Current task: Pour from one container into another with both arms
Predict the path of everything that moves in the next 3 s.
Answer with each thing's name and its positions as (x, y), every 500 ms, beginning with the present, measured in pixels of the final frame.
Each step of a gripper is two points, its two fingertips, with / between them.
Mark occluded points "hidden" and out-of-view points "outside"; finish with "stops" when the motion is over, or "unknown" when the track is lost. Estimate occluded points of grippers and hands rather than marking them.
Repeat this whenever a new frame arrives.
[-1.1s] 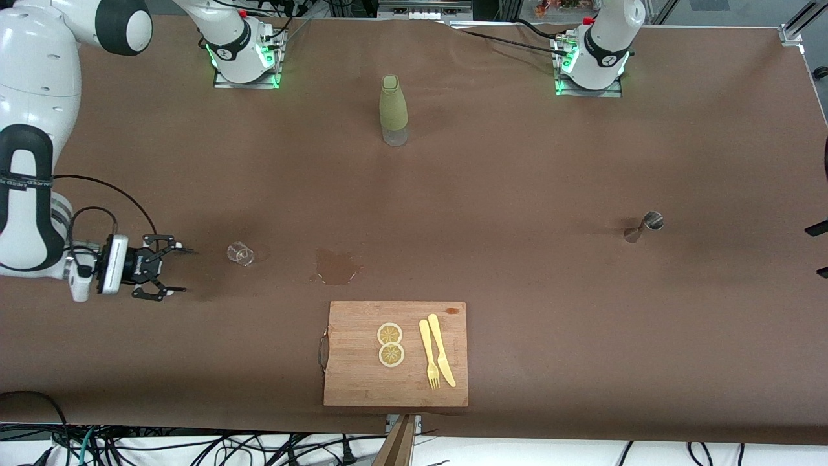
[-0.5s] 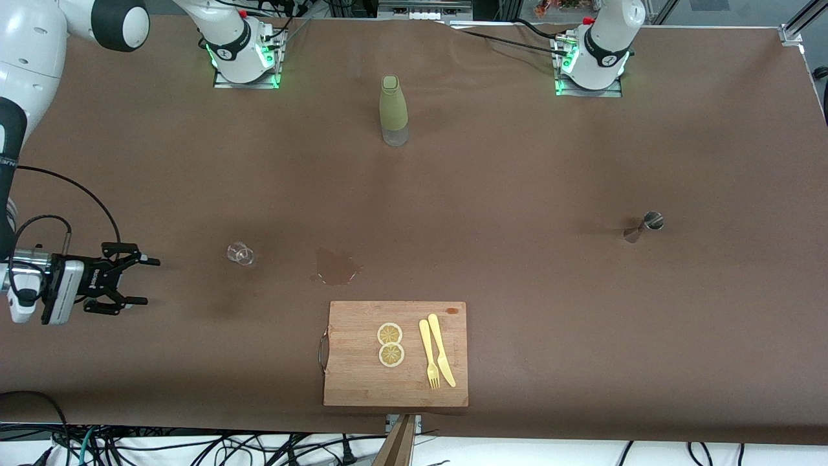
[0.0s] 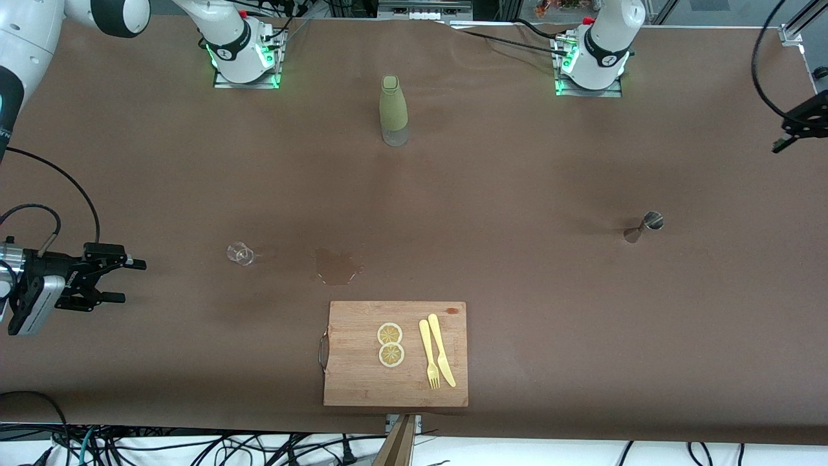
robot's left gripper: (779, 151)/outside (723, 143)/(778, 150) (717, 141)/(770, 146) stops
robot's right gripper: (126, 297)/(145, 267) (123, 277)/(157, 256) (111, 225)/(155, 215) (66, 170)/(116, 167) (54, 155)/(106, 154) (24, 163)/(82, 163) (30, 159)/(87, 159)

